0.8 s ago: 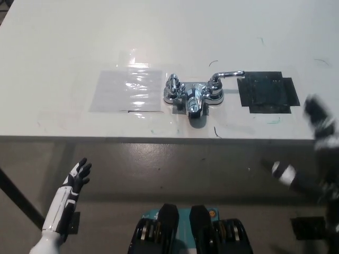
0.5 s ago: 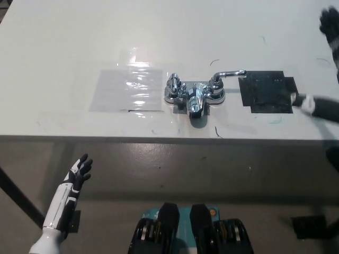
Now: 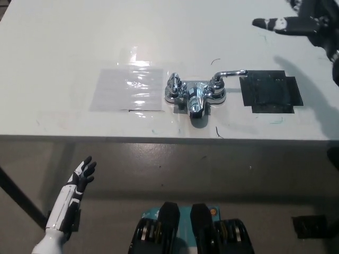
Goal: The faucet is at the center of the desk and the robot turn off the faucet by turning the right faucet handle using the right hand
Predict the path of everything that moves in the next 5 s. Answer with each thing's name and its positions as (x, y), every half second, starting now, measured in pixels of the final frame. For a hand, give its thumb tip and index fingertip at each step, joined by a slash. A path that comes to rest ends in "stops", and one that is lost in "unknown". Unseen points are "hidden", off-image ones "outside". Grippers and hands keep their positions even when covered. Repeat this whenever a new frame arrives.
chrome faucet lever handle: (225, 77) (225, 77) (225, 77) (225, 77) (225, 77) (222, 77) (215, 77) (213, 78) (208, 80) (209, 81) (211, 81)
left robot hand: (93, 178)/(91, 157) (97, 176)/(95, 155) (99, 175)/(97, 154) (100, 174)/(98, 153) (101, 172)/(99, 152) (101, 171)/(100, 151) (101, 170)/(100, 150) stops
right robot hand: (253, 22)/(277, 0) (229, 40)/(240, 1) (214, 66)/(225, 32) (212, 73)/(223, 40) (211, 81)/(222, 47) (209, 84)/(219, 52) (202, 84)/(210, 51) (199, 86)/(207, 51) (186, 82)/(204, 47) (182, 74)/(214, 44) (181, 70)/(224, 46)

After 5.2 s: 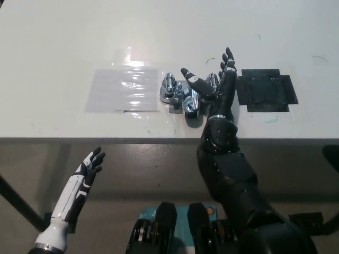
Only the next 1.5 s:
right robot hand: (182, 69)/(228, 48) (193, 41)/(245, 15) (269, 19)/(323, 3) (281, 135)/(338, 84)

